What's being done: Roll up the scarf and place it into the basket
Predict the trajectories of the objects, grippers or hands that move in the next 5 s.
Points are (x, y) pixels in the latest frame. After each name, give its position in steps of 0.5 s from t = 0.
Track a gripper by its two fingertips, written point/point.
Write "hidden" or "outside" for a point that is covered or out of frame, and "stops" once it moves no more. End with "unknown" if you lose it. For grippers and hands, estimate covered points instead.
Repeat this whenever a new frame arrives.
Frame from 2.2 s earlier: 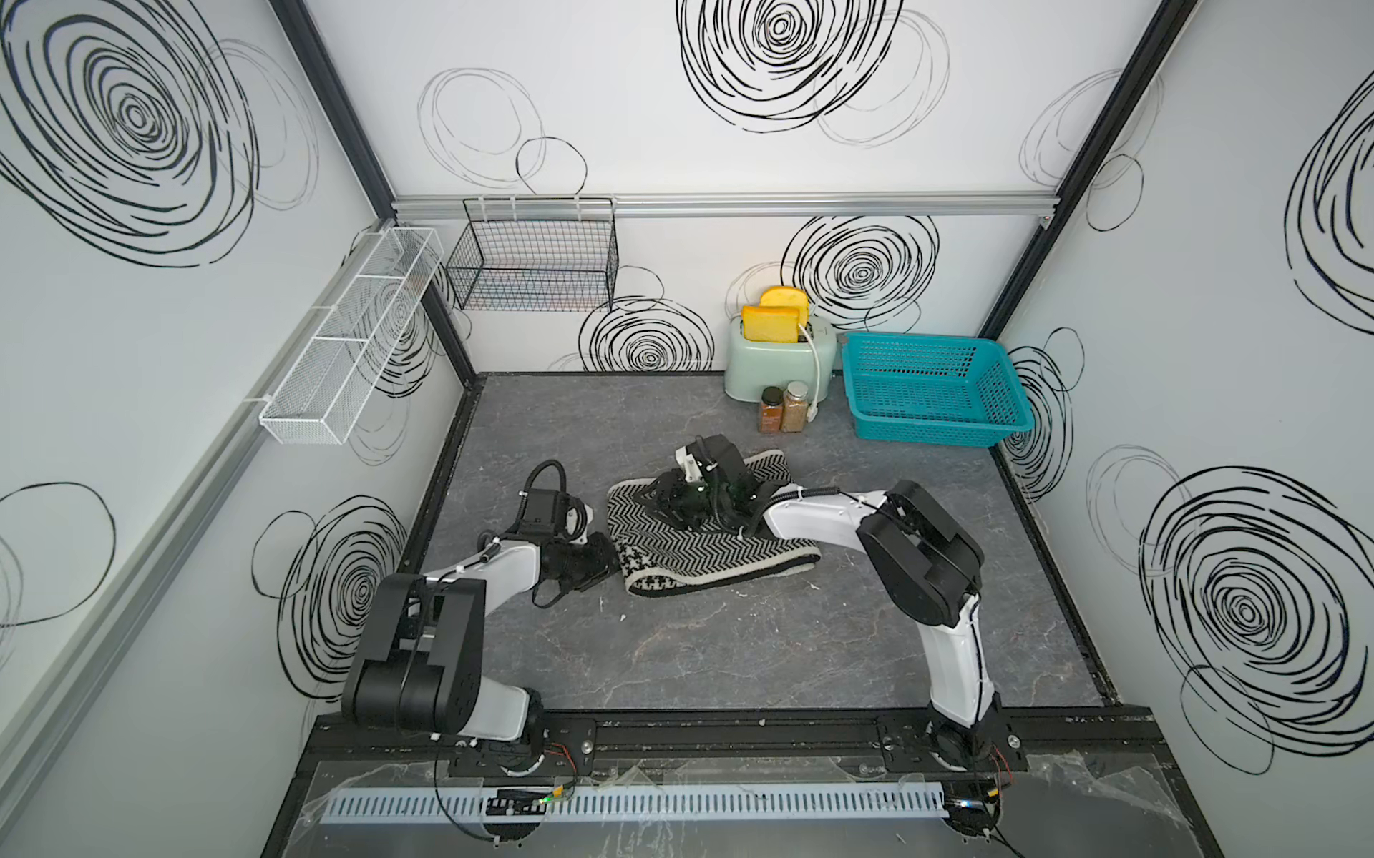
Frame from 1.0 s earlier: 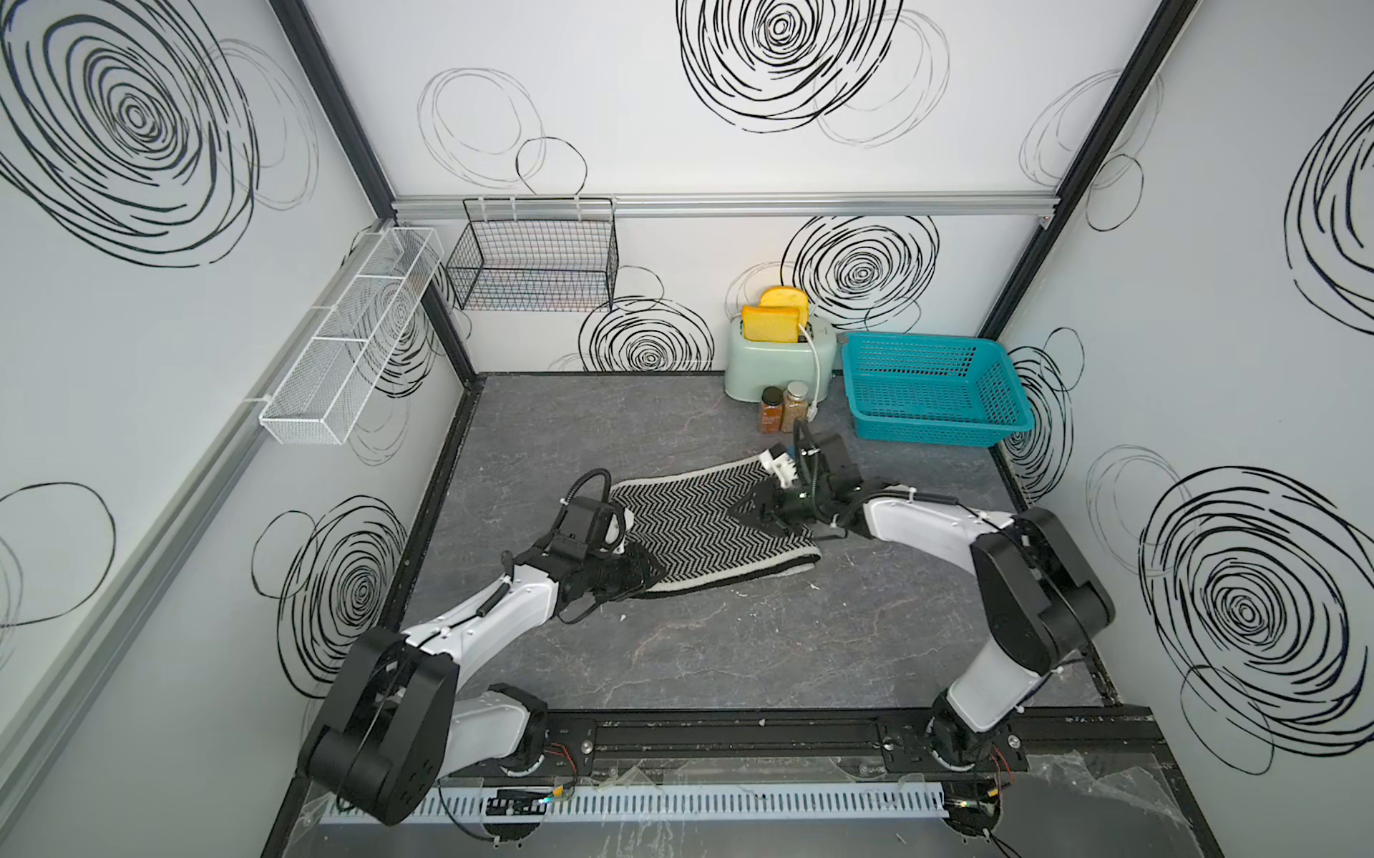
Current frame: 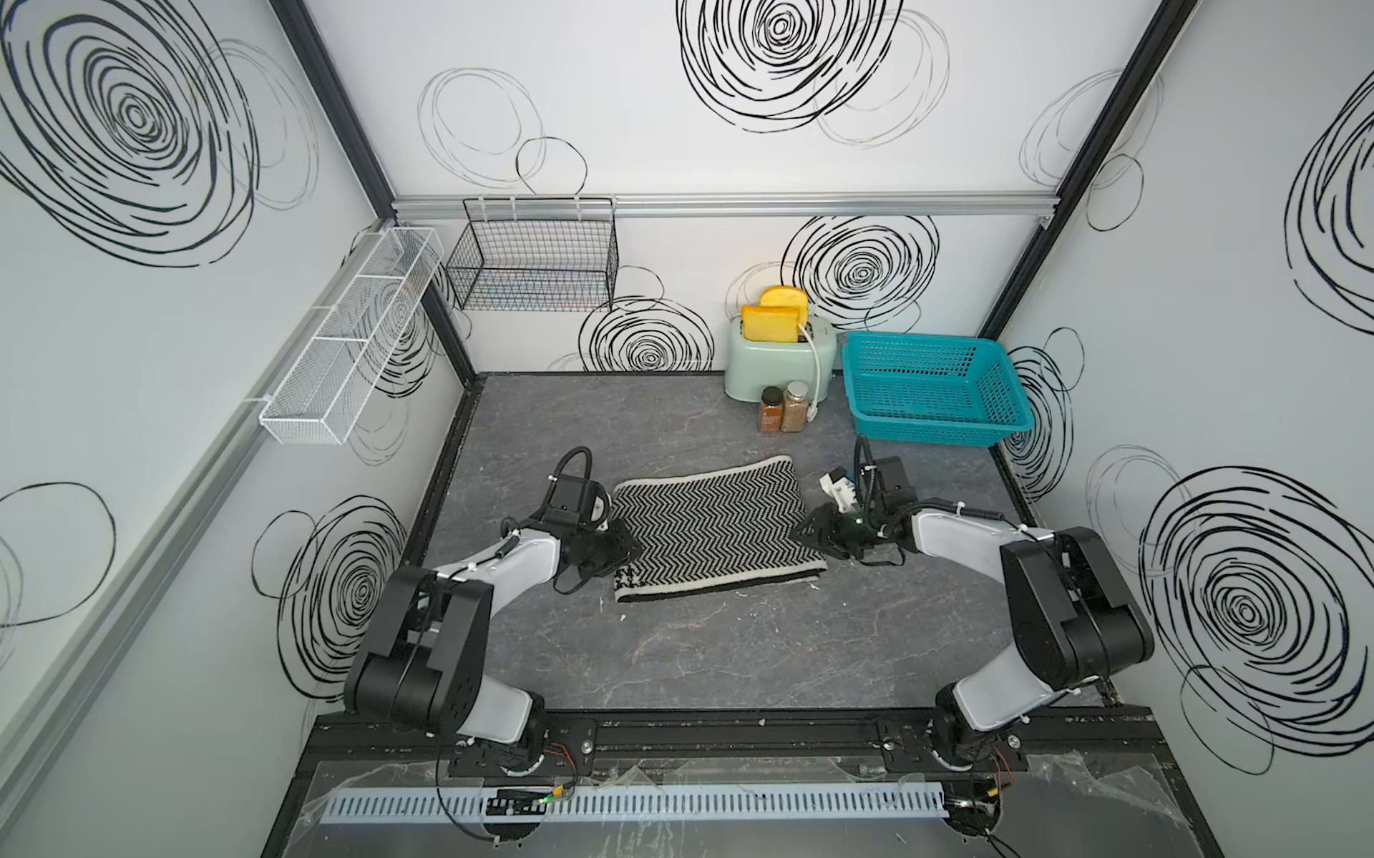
left gripper: (642, 553)/(638, 543) (666, 521)/(662, 511) (760, 533)/(755, 524) (754, 542)/(750, 534) (746, 545)/(741, 536) (747, 547)/(743, 538) (753, 541)/(749, 532) (760, 541)/(755, 532) (760, 540)/(755, 531) (748, 537)/(743, 529) (742, 520)/(737, 512)
right gripper: (792, 538)/(790, 530) (792, 518)/(790, 512) (804, 519)/(802, 513) (793, 525)/(791, 517) (774, 524)/(772, 517) (777, 531)/(775, 525) (805, 520)/(803, 512) (783, 517)/(781, 509) (761, 524)/(759, 515) (756, 537)/(754, 529) (754, 541)/(751, 532)

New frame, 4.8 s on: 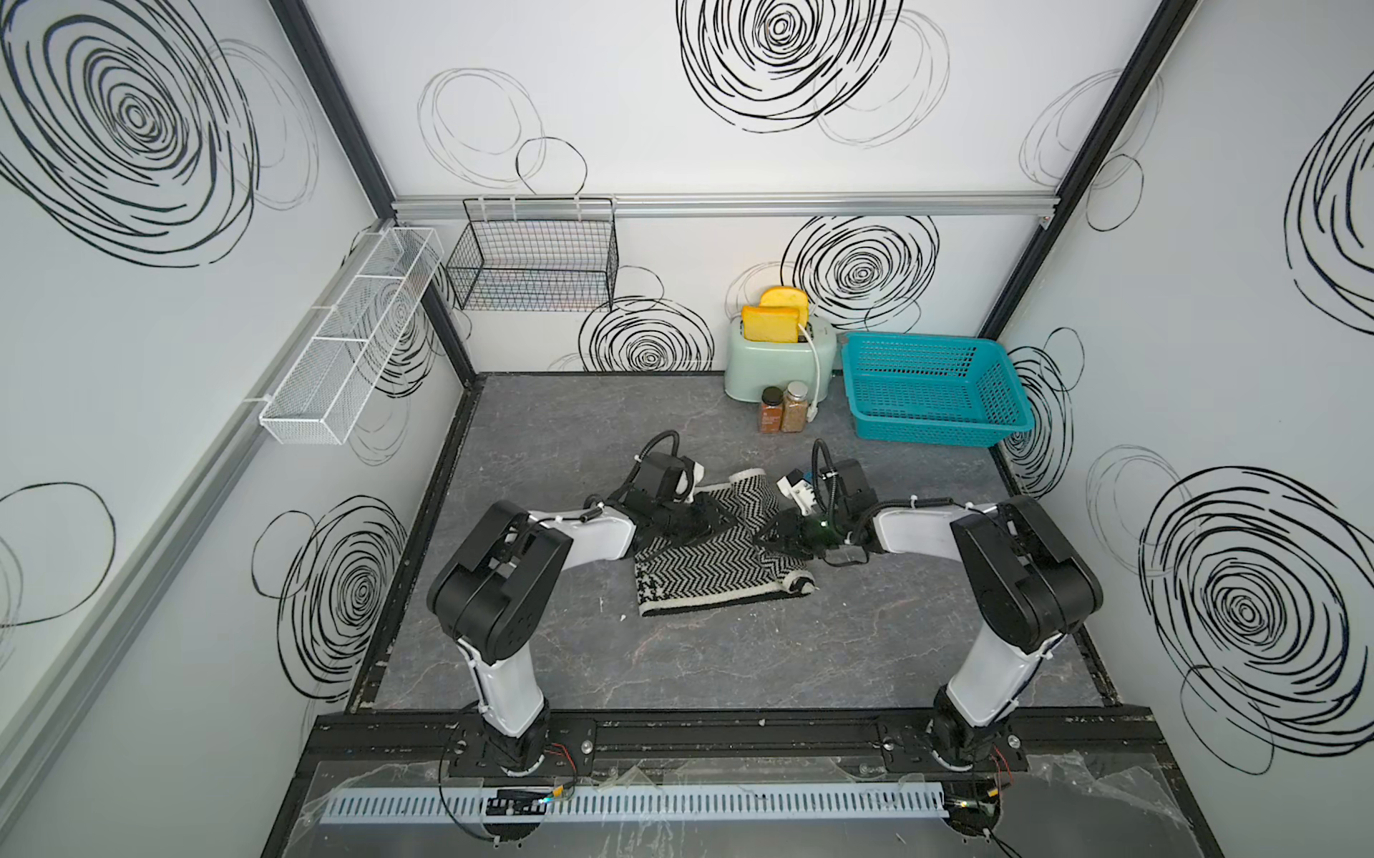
black and white zigzag scarf: (719, 545) (716, 545) (715, 545) (714, 545) (714, 545) (714, 544) (709, 543) (705, 543) (721, 532) (741, 520) (754, 515)
left gripper: (734, 523)/(730, 515) (757, 514)/(753, 505) (767, 505)/(763, 497) (762, 500)/(758, 493) (762, 499)/(758, 492) (759, 498)/(755, 491) (755, 499)/(750, 492) (752, 498)/(748, 492) (753, 489)/(748, 482) (742, 512)/(737, 505) (731, 555)/(727, 546)
right gripper: (754, 543)/(751, 534) (754, 537)/(751, 529) (753, 542)/(751, 533) (750, 562)/(748, 553) (758, 555)/(756, 546) (773, 530)/(771, 522) (766, 537)/(764, 530) (761, 543)/(759, 535) (776, 529)/(774, 521) (789, 512)/(785, 502) (788, 506)/(784, 496)

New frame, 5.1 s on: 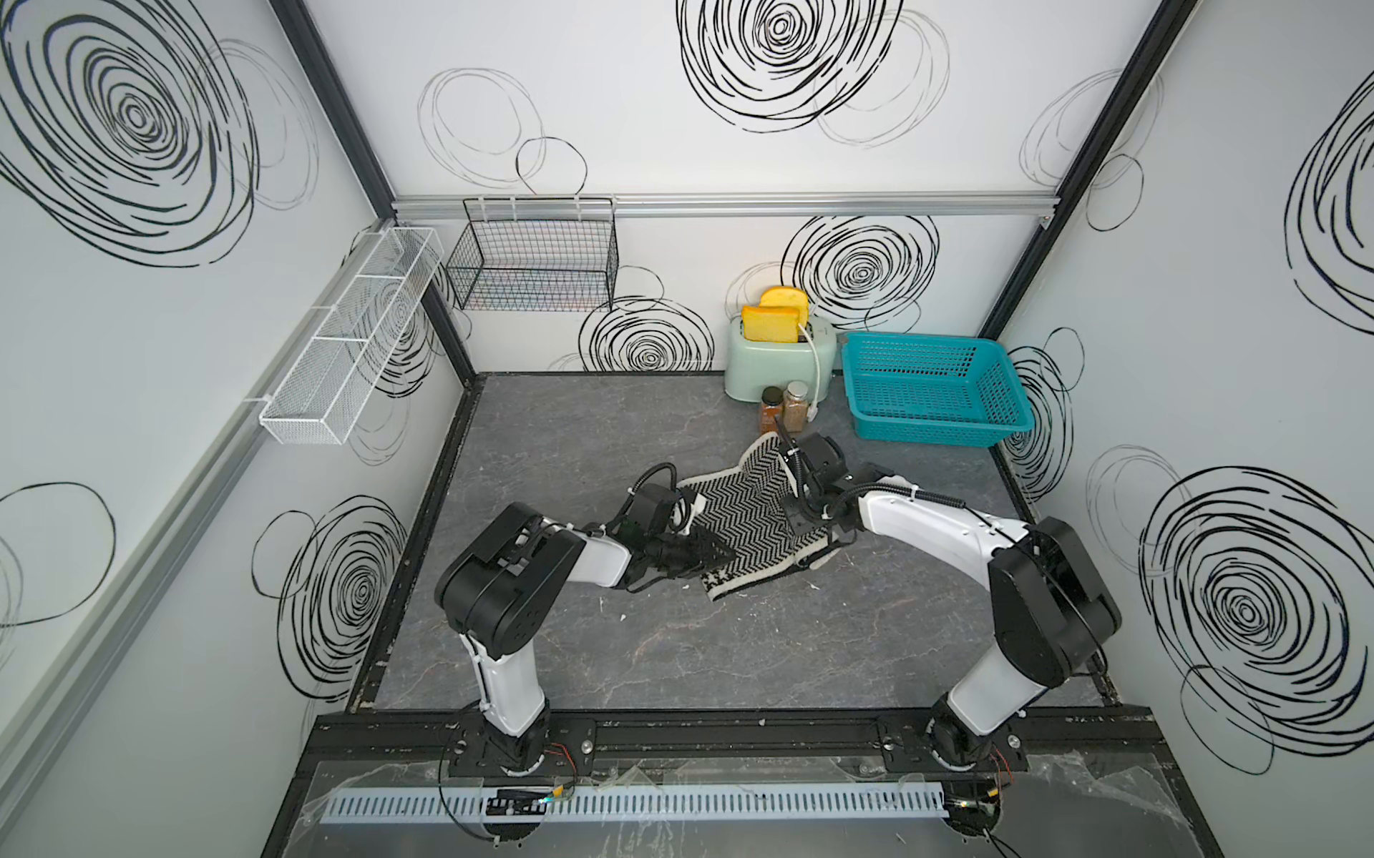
black and white zigzag scarf: (754, 517) (741, 525) (735, 531) (731, 538) stops
left gripper: (736, 558)/(732, 549) (747, 564)/(743, 555) (751, 566)/(747, 558) (745, 558)/(740, 549) (745, 505)/(740, 497) (747, 492)/(743, 485) (743, 502)/(739, 494) (741, 502)/(736, 493) (737, 505)/(732, 496) (734, 506)/(730, 498) (729, 494)/(725, 485)
right gripper: (784, 511)/(779, 500) (765, 526)/(761, 515) (755, 535)/(751, 524) (749, 549)/(746, 538) (743, 556)/(741, 545) (739, 556)/(737, 545) (749, 541)/(747, 532) (760, 541)/(758, 532) (753, 546)/(751, 537) (751, 551)/(749, 543) (762, 544)/(760, 534)

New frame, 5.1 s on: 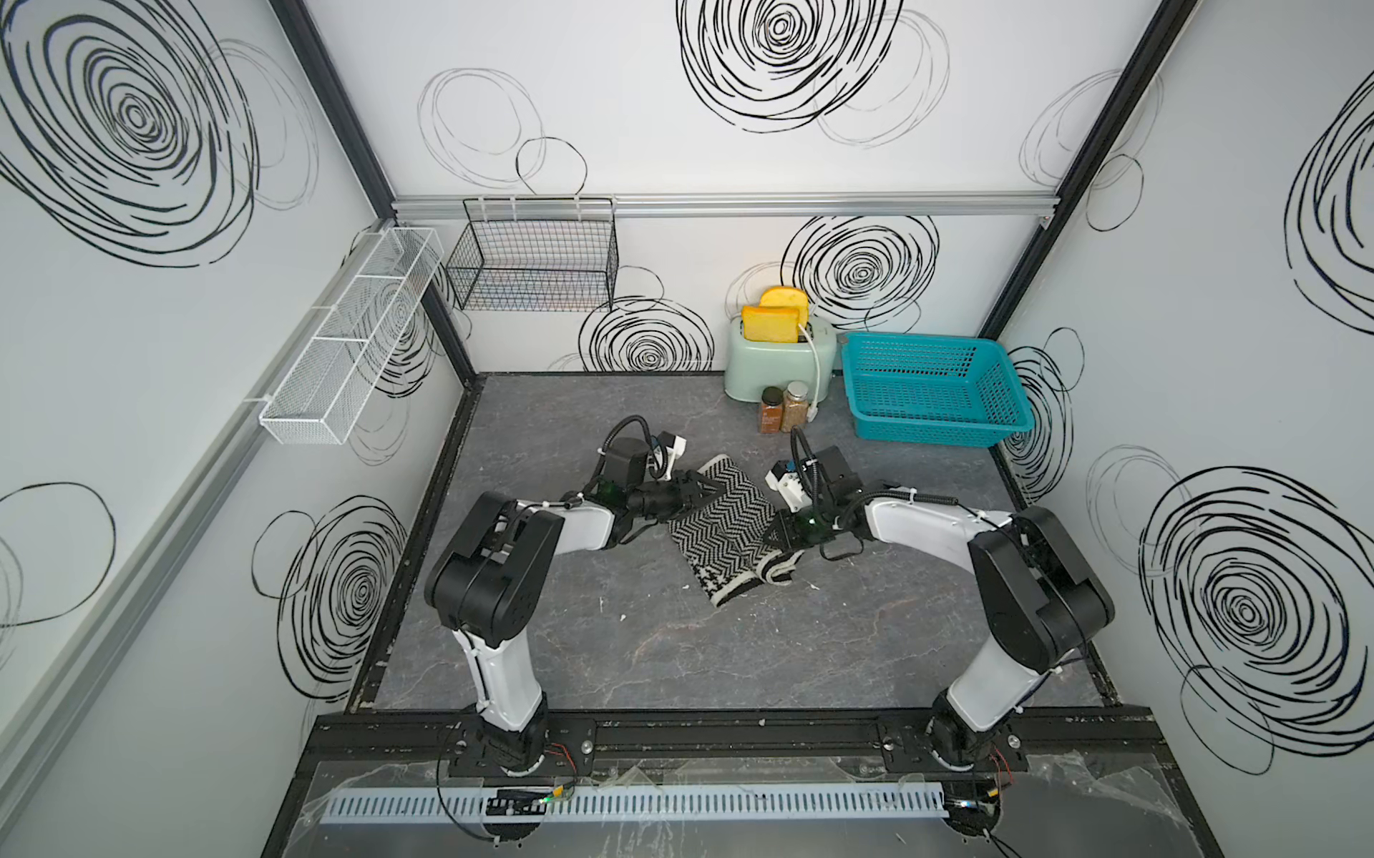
black and white zigzag scarf: (726, 530) (712, 530) (683, 541) (681, 542) (690, 543) (694, 547) stops
left gripper: (728, 491)/(724, 483) (692, 502)/(687, 493) (668, 526)/(664, 516) (651, 541)/(647, 531) (657, 550)/(653, 538) (675, 559)/(671, 544) (687, 550)/(682, 537) (693, 531)/(689, 520) (699, 525)/(695, 515) (702, 520)/(698, 509) (704, 513)/(700, 502)
right gripper: (764, 543)/(762, 532) (727, 555)/(725, 544) (662, 586)/(664, 574) (661, 577)/(663, 564) (666, 573)/(667, 561) (646, 591)/(647, 580) (632, 598)/(634, 588) (622, 598)/(624, 588) (626, 587)/(628, 578) (699, 542)/(695, 529) (702, 576)/(700, 566)

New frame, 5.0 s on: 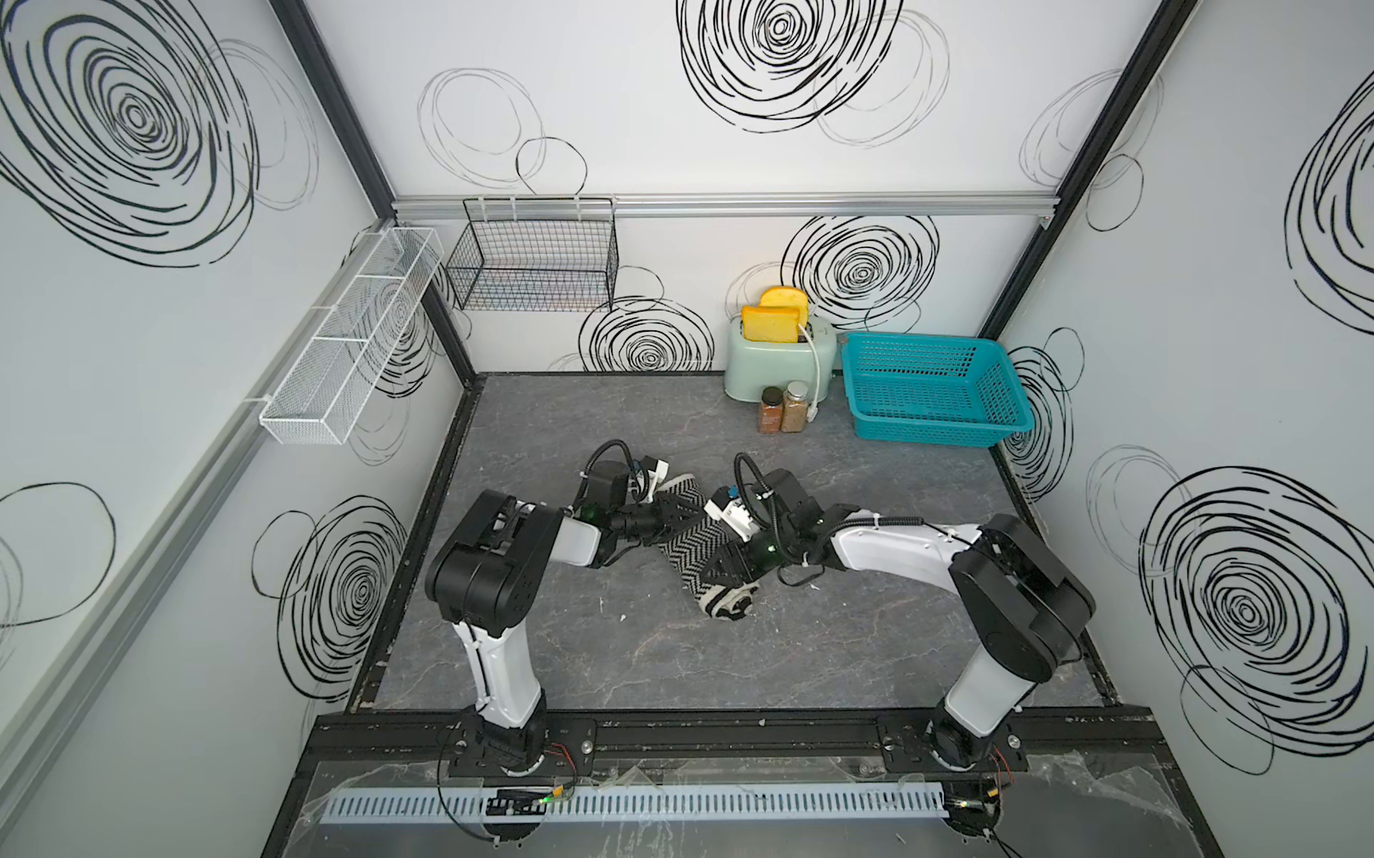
black and white zigzag scarf: (704, 547) (703, 544) (704, 543) (709, 542) (712, 541) (710, 541) (708, 540) (704, 539) (706, 537) (771, 479) (845, 395)
left gripper: (704, 513)/(700, 502) (700, 520)/(695, 510) (697, 543)/(693, 532) (710, 537)/(706, 526) (712, 535)/(708, 524) (708, 537)/(704, 526) (705, 538)/(701, 528) (701, 537)/(697, 527) (709, 527)/(705, 517) (720, 465)/(713, 457) (760, 493)/(755, 484)
right gripper: (702, 579)/(700, 568) (711, 575)/(708, 564) (711, 574)/(708, 563) (722, 555)/(719, 545) (738, 525)/(733, 518) (722, 532)/(718, 523) (707, 541)/(702, 533) (701, 545)/(696, 537) (709, 543)/(704, 535) (774, 486)/(769, 477) (846, 406)/(841, 398)

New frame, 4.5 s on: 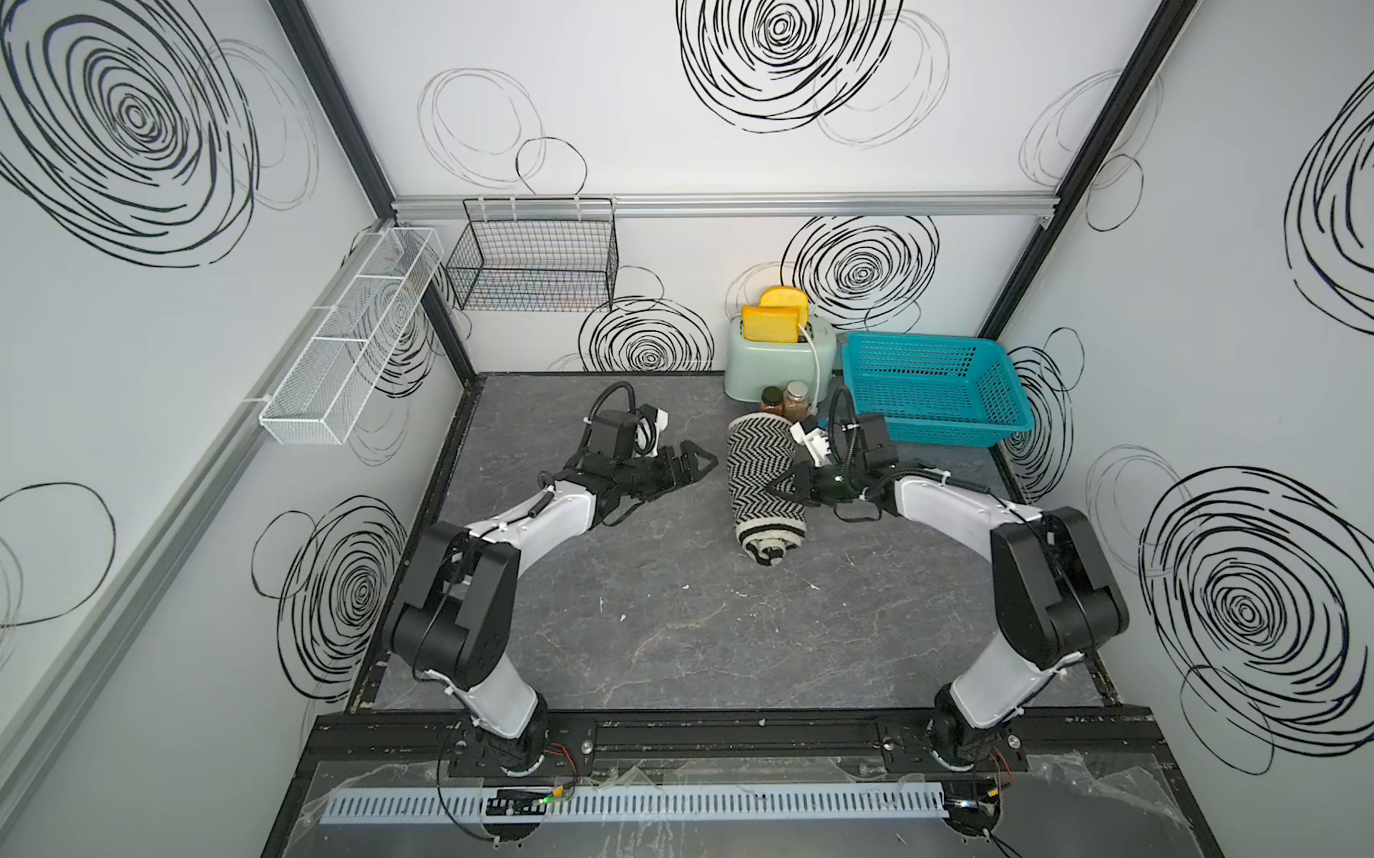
black and white zigzag scarf: (766, 485) (840, 401) (889, 350) (887, 354) (886, 363) (888, 373) (875, 380) stops
left gripper: (717, 463)/(711, 455) (757, 491)/(752, 482) (768, 517)/(763, 508) (759, 514)/(755, 505) (751, 511)/(747, 503) (749, 515)/(745, 507) (747, 517)/(743, 511) (746, 515)/(742, 508) (733, 502)/(729, 493) (704, 475)/(699, 467) (629, 487)/(625, 454)
right gripper: (769, 491)/(764, 483) (841, 412)/(836, 403) (889, 359)/(886, 350) (887, 365)/(885, 354) (883, 369)/(881, 358) (880, 378)/(878, 367) (862, 391)/(861, 378) (858, 396)/(859, 379) (854, 401)/(858, 379) (854, 410)/(862, 383) (868, 465)/(866, 427)

